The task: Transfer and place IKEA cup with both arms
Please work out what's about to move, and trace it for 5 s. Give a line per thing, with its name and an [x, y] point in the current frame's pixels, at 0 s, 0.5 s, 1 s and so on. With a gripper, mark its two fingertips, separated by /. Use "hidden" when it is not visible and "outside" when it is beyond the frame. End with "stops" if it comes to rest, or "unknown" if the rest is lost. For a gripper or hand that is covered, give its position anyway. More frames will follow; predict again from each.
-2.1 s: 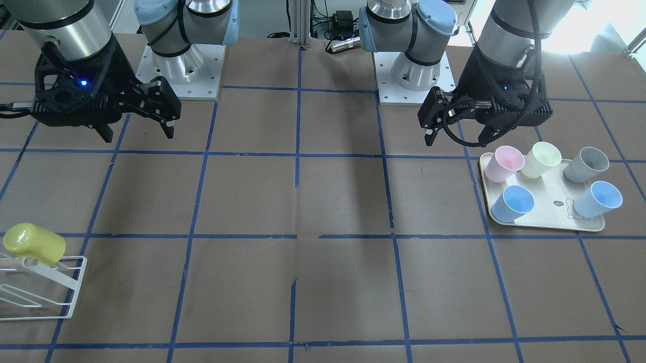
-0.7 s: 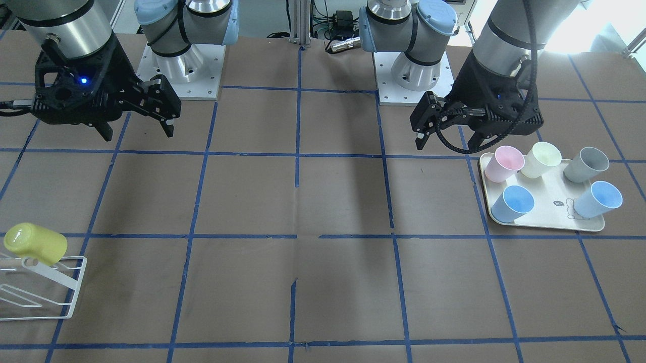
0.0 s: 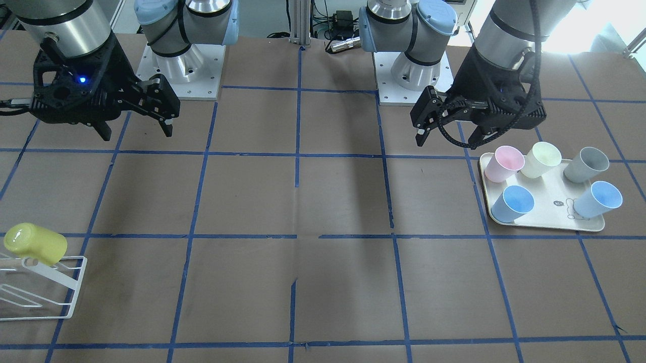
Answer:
yellow cup: [35, 244] [35, 244] [35, 244] [35, 244] [35, 244] [35, 244] [35, 244] [34, 245] [34, 245] [48, 226] [68, 201]
robot's left gripper: [467, 146]/[419, 143] [458, 147]/[412, 142] [456, 148]/[410, 143] [457, 149]/[411, 144] [457, 145]/[410, 140] [454, 146]/[408, 141] [455, 148]/[409, 143] [455, 149]/[409, 144] [453, 150]/[408, 145] [453, 150]/[407, 145] [441, 149]/[397, 141]
robot's right gripper: [168, 133]/[113, 136] [167, 133]/[111, 136] [168, 132]/[113, 136] [163, 134]/[107, 137] [92, 151]/[34, 152] [33, 198]/outside [37, 224]/outside [50, 237]/[5, 239] [47, 239]/[15, 241] [36, 233]/[2, 234] [40, 192]/[5, 195]

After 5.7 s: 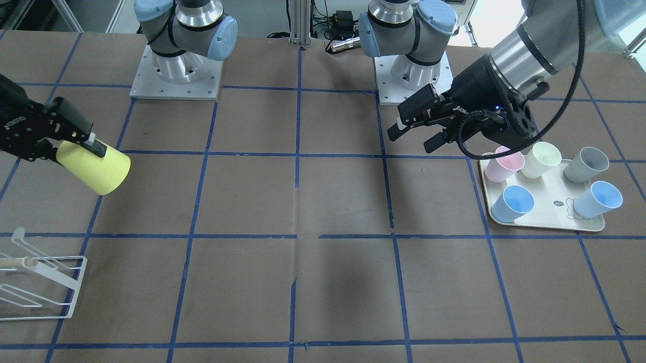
yellow cup: [95, 167] [161, 129] [217, 97] [247, 81] [261, 77] [275, 73] [275, 78] [276, 84] [287, 97] [299, 111] [312, 126]
robot's left gripper: [423, 148]/[390, 137] [365, 144]/[355, 127] [334, 135]/[343, 118] [296, 114]/[308, 94] [286, 104]/[298, 83] [282, 100]/[292, 79] [279, 97]/[286, 80] [279, 92]/[280, 89] [279, 89]/[280, 88] [285, 92]/[285, 91] [320, 133]/[320, 132]
robot's right gripper: [103, 153]/[76, 164] [165, 112]/[147, 131] [213, 75]/[205, 102] [265, 53]/[257, 83] [273, 51]/[264, 81] [273, 54]/[264, 84] [274, 62]/[265, 90] [274, 67]/[265, 92] [268, 62]/[256, 96] [243, 91]/[225, 119] [202, 120]/[178, 137]

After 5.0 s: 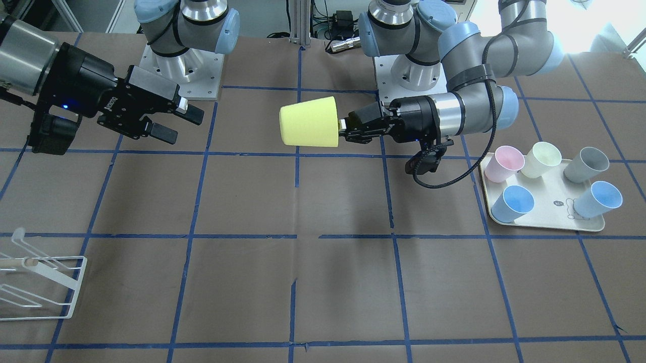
yellow cup: [310, 123] [334, 161] [386, 184] [461, 184] [517, 185] [563, 190] [569, 197] [561, 205] [559, 207] stops
robot's left gripper: [317, 129]/[317, 128] [346, 165]/[346, 164] [401, 187]/[400, 187] [478, 185]/[477, 185] [548, 173]/[547, 173] [589, 185]/[588, 185] [597, 210]/[596, 209] [581, 211]/[579, 211] [577, 210]/[576, 210] stops
robot's right gripper: [203, 119]/[180, 136] [194, 144]/[159, 145] [197, 154]/[151, 150] [195, 157]/[147, 153] [192, 161]/[144, 157] stops

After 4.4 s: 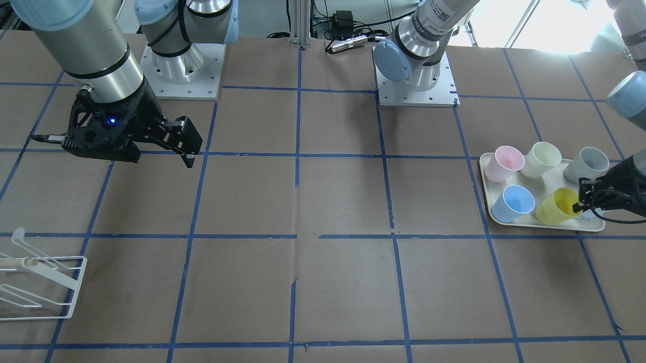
robot's left gripper: [576, 210]/[575, 210] [575, 210]/[574, 210] [582, 212]/[568, 207] [599, 208]/[566, 198] [586, 194]/[548, 184] [536, 171]/[492, 167] [478, 157]/[430, 155] [474, 151]/[424, 147] [479, 146]/[430, 142] [465, 143]/[416, 137] [467, 143]/[418, 139]

